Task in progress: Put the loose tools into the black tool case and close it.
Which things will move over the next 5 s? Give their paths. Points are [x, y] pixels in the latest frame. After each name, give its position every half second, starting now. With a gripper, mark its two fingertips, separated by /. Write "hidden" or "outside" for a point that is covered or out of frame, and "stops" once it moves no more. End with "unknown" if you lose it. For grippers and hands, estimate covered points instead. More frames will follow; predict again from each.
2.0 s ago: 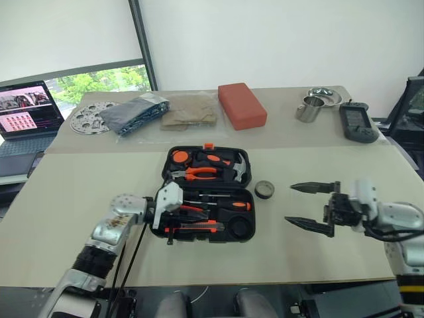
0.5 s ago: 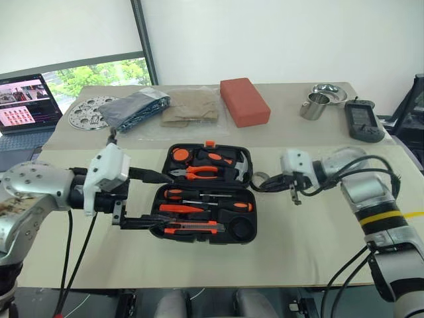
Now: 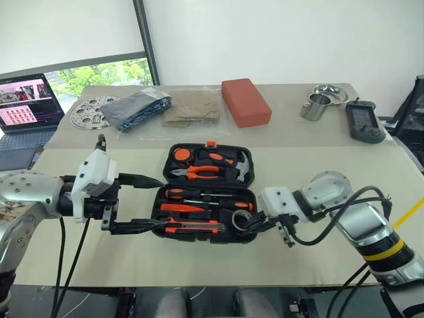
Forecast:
black tape roll: [242, 220] [241, 229] [240, 228] [239, 228] [237, 228] [237, 227] [244, 219] [251, 207] [250, 198] [252, 199] hidden
black tool case with orange latch: [205, 194] [205, 194] [204, 194] [203, 193] [201, 193] [199, 193] [205, 186] [213, 173] [214, 163] [216, 175] [215, 191]
left gripper: [165, 185]/[167, 223] [162, 184]/[166, 222] [162, 173]/[165, 195] [165, 167]/[165, 173] [169, 167]/[166, 171] [166, 169]/[164, 173] [166, 165]/[164, 169] [168, 156]/[167, 161] [167, 149]/[168, 153] [163, 160]/[164, 169] [147, 173]/[148, 199]
right gripper: [243, 227]/[239, 234] [238, 221]/[250, 252] [241, 194]/[247, 215] [243, 173]/[244, 179] [244, 169]/[244, 173] [245, 169]/[245, 173] [248, 162]/[248, 165] [254, 152]/[254, 155] [258, 147]/[258, 151] [267, 155]/[264, 162] [291, 164]/[280, 187]

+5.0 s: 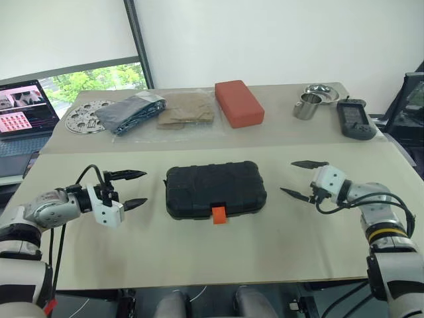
black tool case with orange latch: [215, 191] [219, 191] [214, 186] [217, 176] [222, 175] [225, 174] stops
left gripper: [147, 173]/[148, 199] [161, 123]/[178, 148] [203, 150]/[211, 174] [193, 156]/[203, 175] [199, 158]/[210, 177] [203, 158]/[216, 176] stops
right gripper: [291, 164]/[280, 187] [280, 207]/[274, 235] [248, 203]/[240, 227] [263, 163]/[245, 179] [253, 182]/[238, 192] [242, 194]/[232, 197] [238, 194]/[229, 196] [235, 195]/[226, 197] [243, 195]/[233, 196] [242, 193]/[232, 195] [239, 193]/[230, 195]

